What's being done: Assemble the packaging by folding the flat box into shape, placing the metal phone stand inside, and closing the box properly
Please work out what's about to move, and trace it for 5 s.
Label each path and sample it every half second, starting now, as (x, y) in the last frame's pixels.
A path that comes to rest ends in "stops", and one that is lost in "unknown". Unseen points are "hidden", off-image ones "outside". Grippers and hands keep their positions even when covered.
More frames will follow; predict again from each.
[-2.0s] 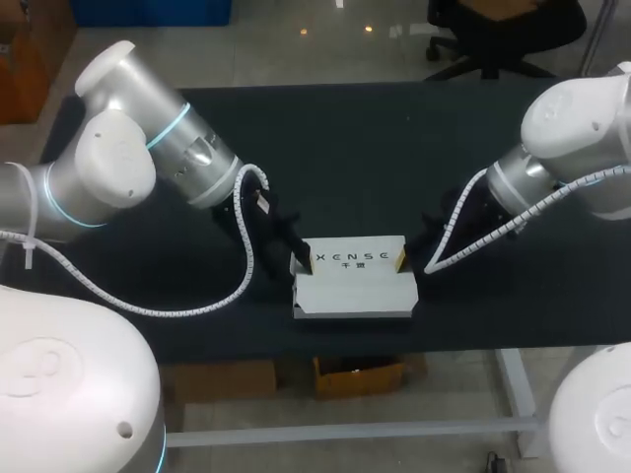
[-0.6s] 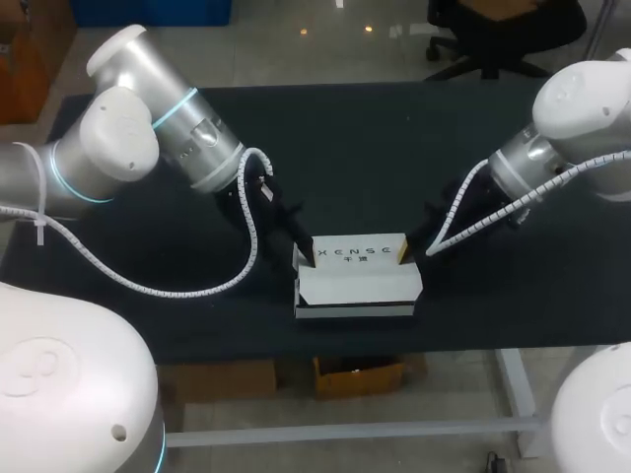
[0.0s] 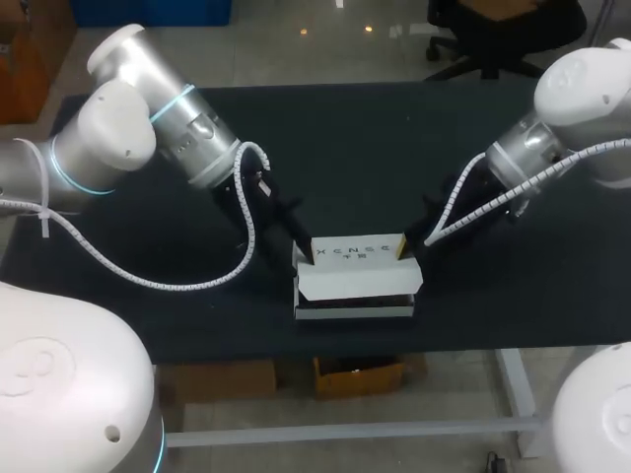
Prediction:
white cardboard box: (357, 277) (356, 277) (355, 276) (355, 275) (355, 274) (355, 271) (354, 270) (352, 269) (350, 267) stops
robot's left gripper: (301, 261) (301, 257) (302, 253) (301, 250) (302, 248) (301, 243) (300, 240) (298, 238) (298, 235) (298, 230) (301, 229)
robot's right gripper: (413, 261) (412, 259) (413, 256) (412, 252) (412, 249) (411, 245) (410, 242) (408, 236) (407, 236) (403, 233) (403, 227)

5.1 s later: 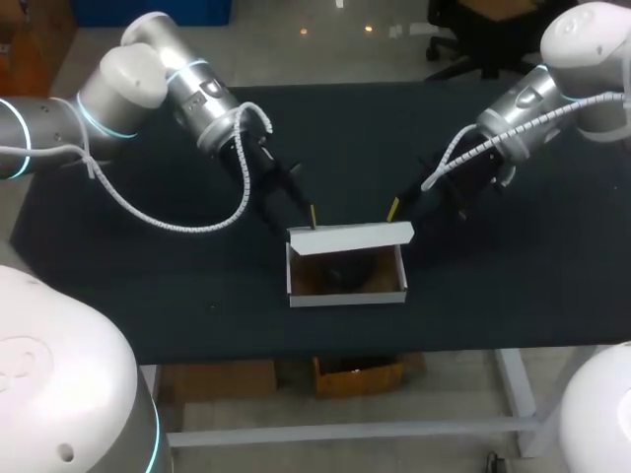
robot's left gripper: (301, 229) (303, 228) (303, 229) (303, 228) (301, 236) (300, 239) (297, 239) (295, 235) (297, 217) (312, 201) (321, 210)
robot's right gripper: (403, 226) (401, 229) (400, 229) (399, 231) (398, 236) (398, 240) (400, 242) (397, 244) stops

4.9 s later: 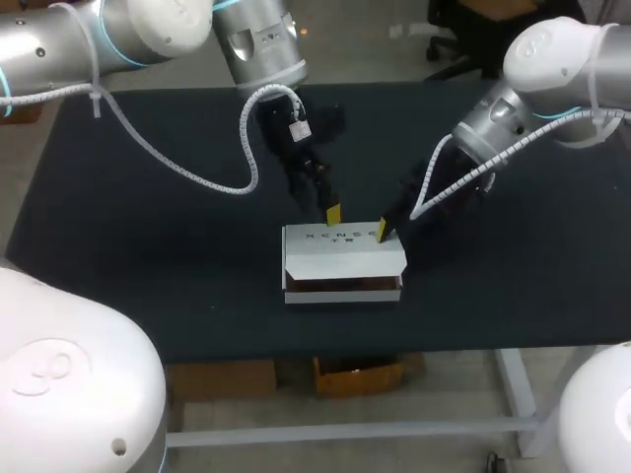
robot's left gripper: (320, 209) (324, 209) (325, 206) (324, 210) (316, 220) (322, 214) (326, 234) (324, 243) (323, 253) (324, 252) (328, 252)

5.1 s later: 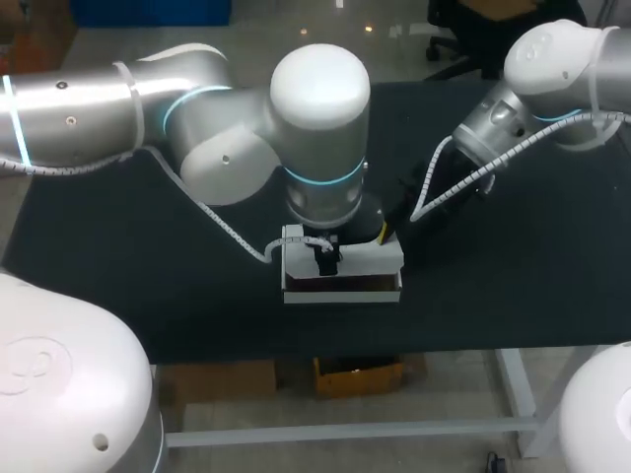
robot's left gripper: (328, 253) (326, 256) (327, 262) (328, 268) (328, 269) (328, 270) (328, 270) (328, 271) (326, 271) (326, 269) (317, 257)
robot's right gripper: (395, 246) (395, 247) (397, 246) (401, 246) (407, 240) (394, 255) (396, 262) stops

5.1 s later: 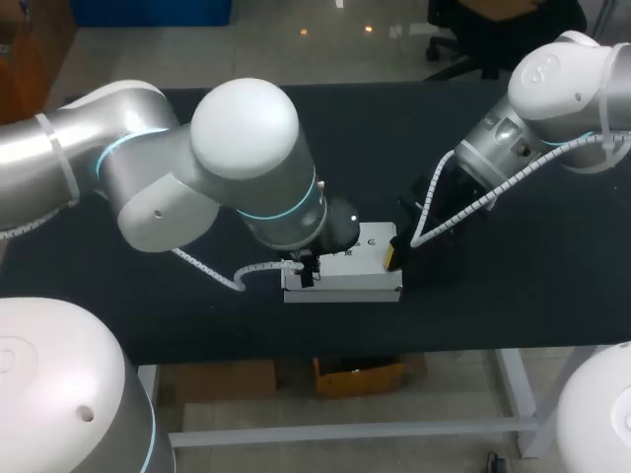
robot's left gripper: (313, 255) (303, 260) (301, 266) (301, 268) (300, 270) (299, 273) (300, 268) (300, 273) (300, 277) (305, 269) (313, 265)
robot's right gripper: (395, 265) (395, 265) (396, 266) (396, 269) (395, 273) (395, 276) (397, 270) (399, 277) (400, 279) (406, 257) (439, 219)

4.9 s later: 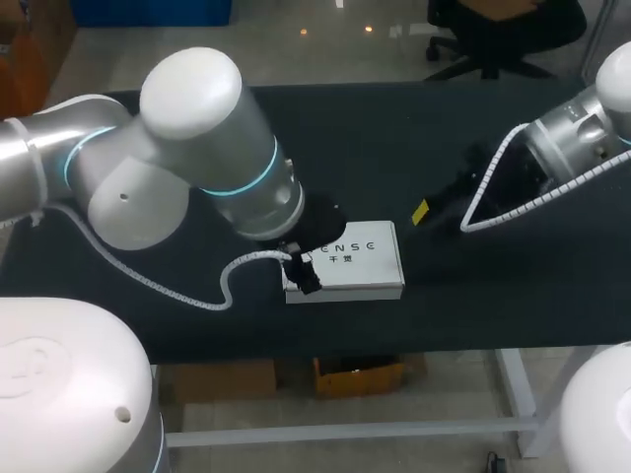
white cardboard box: (343, 262) (343, 262) (343, 262) (343, 262) (343, 262) (343, 262) (343, 262) (343, 262) (343, 262) (339, 249) (335, 236)
robot's left gripper: (310, 264) (314, 277) (317, 274) (322, 288) (333, 306) (336, 316) (335, 316) (348, 314) (355, 310) (354, 298) (348, 275)
robot's right gripper: (432, 227) (461, 198) (465, 199) (484, 180) (488, 155) (482, 148) (490, 143) (503, 149) (515, 153) stops

